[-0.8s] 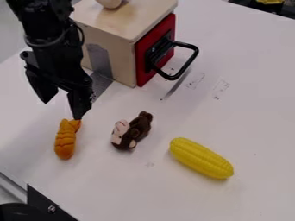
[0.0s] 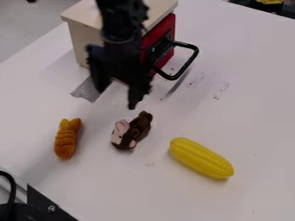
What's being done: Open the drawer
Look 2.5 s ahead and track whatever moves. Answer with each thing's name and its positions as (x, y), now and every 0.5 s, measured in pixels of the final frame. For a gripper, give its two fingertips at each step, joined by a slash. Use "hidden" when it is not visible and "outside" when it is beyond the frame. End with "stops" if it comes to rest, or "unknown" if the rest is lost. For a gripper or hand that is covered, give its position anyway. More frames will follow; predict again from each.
wooden drawer with red front and black handle: (134, 42) (134, 42) (134, 42) (150, 48) (166, 54) (182, 60)
black robot gripper: (100, 91)/(132, 109) (148, 63)/(179, 75) (176, 58)/(205, 68) (195, 69)/(219, 77) (214, 79)/(232, 86) (233, 90)/(245, 95)

